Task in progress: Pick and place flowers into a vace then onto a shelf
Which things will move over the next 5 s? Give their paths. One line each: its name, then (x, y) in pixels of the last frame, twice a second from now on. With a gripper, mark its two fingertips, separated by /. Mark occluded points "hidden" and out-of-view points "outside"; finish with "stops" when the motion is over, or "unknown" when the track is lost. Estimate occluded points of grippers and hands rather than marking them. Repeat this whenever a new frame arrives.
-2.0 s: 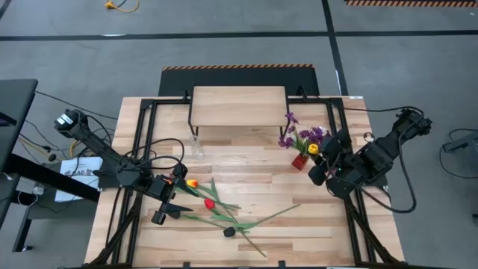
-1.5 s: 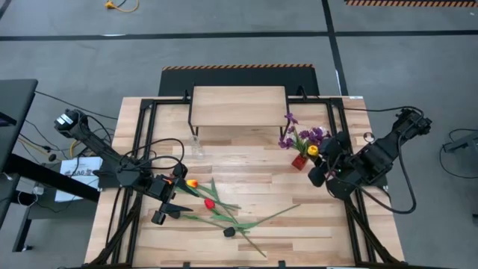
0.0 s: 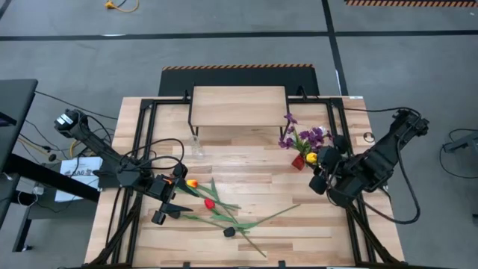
robot's left gripper: (199, 198)/(194, 210) (199, 198)/(194, 210) (199, 198)/(194, 210) (199, 197)/(194, 210) (199, 197)/(193, 209) (199, 197)/(193, 209) (199, 197)/(193, 209) (198, 197)/(193, 210) (198, 197)/(192, 209) (198, 178)/(196, 191) (201, 192)/(197, 204)
robot's right gripper: (305, 161)/(310, 153) (306, 163)/(310, 155) (304, 167)/(312, 152) (310, 158)/(317, 140) (339, 196)/(339, 173) (344, 228)/(339, 206) outside outside/(353, 266) (343, 235)/(326, 222) (318, 220)/(307, 205) (314, 217)/(304, 203)

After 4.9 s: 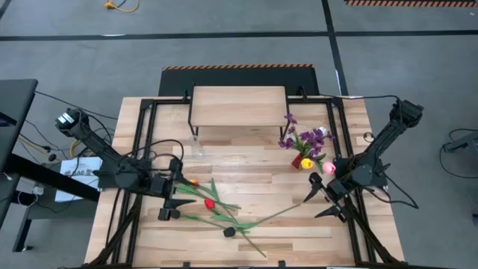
yellow-orange tulip: (210, 192) (210, 192) (210, 192) (210, 192) (211, 193) (211, 193) (211, 193) (213, 194) (216, 190) (216, 174) (204, 155)
robot's left gripper: (200, 187)/(197, 200) (195, 191)/(194, 202) (190, 180)/(191, 189) (191, 181)/(191, 190) (194, 175)/(193, 184) (196, 177)/(195, 186) (196, 180)/(195, 189) (195, 183)/(195, 184) (194, 177)/(194, 178) (185, 160)/(185, 161) (179, 145)/(179, 146)

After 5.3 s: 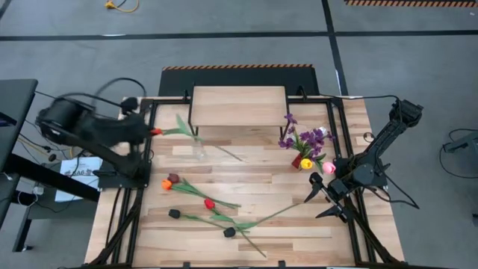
yellow-orange tulip: (187, 134) (185, 113) (182, 91) (175, 71) (165, 84) (189, 139) (209, 177) (213, 179) (207, 160) (191, 139) (180, 129)
robot's left gripper: (160, 132)/(160, 132) (148, 125)/(148, 126) (169, 107)/(169, 108) (141, 69)/(141, 69) (132, 84)/(132, 84) (170, 138)/(170, 138) (187, 165)/(187, 165) (195, 162)/(195, 162) (196, 147)/(196, 147) (167, 116)/(167, 116) (141, 93)/(141, 93)
robot's right gripper: (315, 217)/(304, 203) (315, 217)/(304, 203) (315, 217)/(304, 203) (315, 217)/(304, 202) (315, 216)/(304, 202) (323, 214)/(311, 198) (326, 217)/(313, 201) (305, 213)/(297, 199) (296, 219)/(289, 204) (289, 218)/(284, 204) (289, 218)/(284, 203)

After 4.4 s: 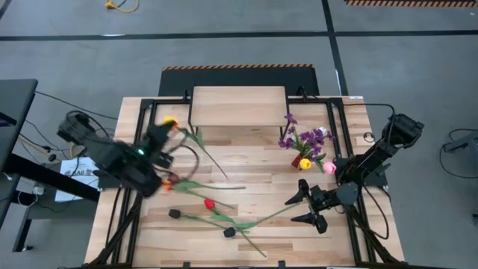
yellow-orange tulip: (193, 140) (182, 131) (172, 121) (162, 111) (158, 107) (167, 113) (178, 120) (183, 123) (183, 123) (185, 125) (191, 124)
robot's left gripper: (175, 122)/(175, 122) (145, 96)/(145, 96) (142, 97)/(142, 97) (140, 95)/(140, 95) (134, 92)/(134, 92) (144, 95)/(144, 95) (162, 103)/(162, 103) (167, 107)/(167, 107) (168, 109)/(168, 109) (172, 111)/(169, 113) (174, 111)/(168, 118)
robot's right gripper: (290, 219)/(285, 204) (289, 218)/(284, 203) (289, 218)/(284, 203) (289, 218)/(284, 203) (289, 218)/(284, 203) (289, 218)/(284, 203) (289, 218)/(284, 203) (289, 218)/(284, 203) (284, 208)/(282, 193) stops

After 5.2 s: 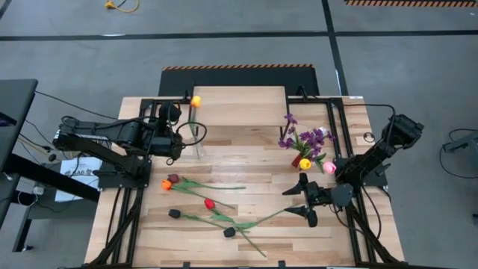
dark maroon tulip: (201, 185) (201, 185) (201, 185) (201, 185) (201, 185) (201, 185) (205, 186) (206, 181) (205, 171) (209, 171) (212, 154)
robot's left gripper: (174, 107)/(167, 115) (176, 115)/(172, 125) (186, 164)/(182, 177) (180, 175)/(176, 187) (174, 175)/(173, 187) (172, 174)/(174, 185) (176, 176)/(176, 186) (179, 180)/(179, 181) (173, 166)/(173, 166) (175, 162)/(175, 162) (190, 134)/(190, 134)

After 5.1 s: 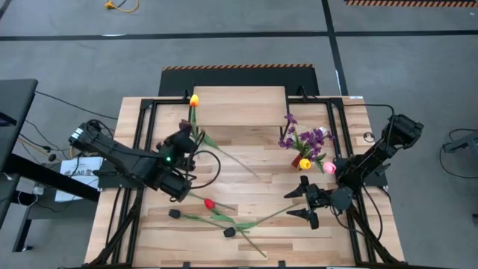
dark maroon tulip: (213, 146) (180, 115) (159, 104) (151, 104) (154, 108) (163, 111) (171, 115) (173, 117) (175, 120) stops
robot's left gripper: (190, 126)/(190, 126) (162, 102)/(162, 102) (128, 83)/(128, 83) (130, 83)/(130, 83) (133, 83)/(131, 83) (145, 86)/(144, 86) (154, 89)/(153, 89) (157, 93)/(156, 93) (159, 96)/(158, 96) stops

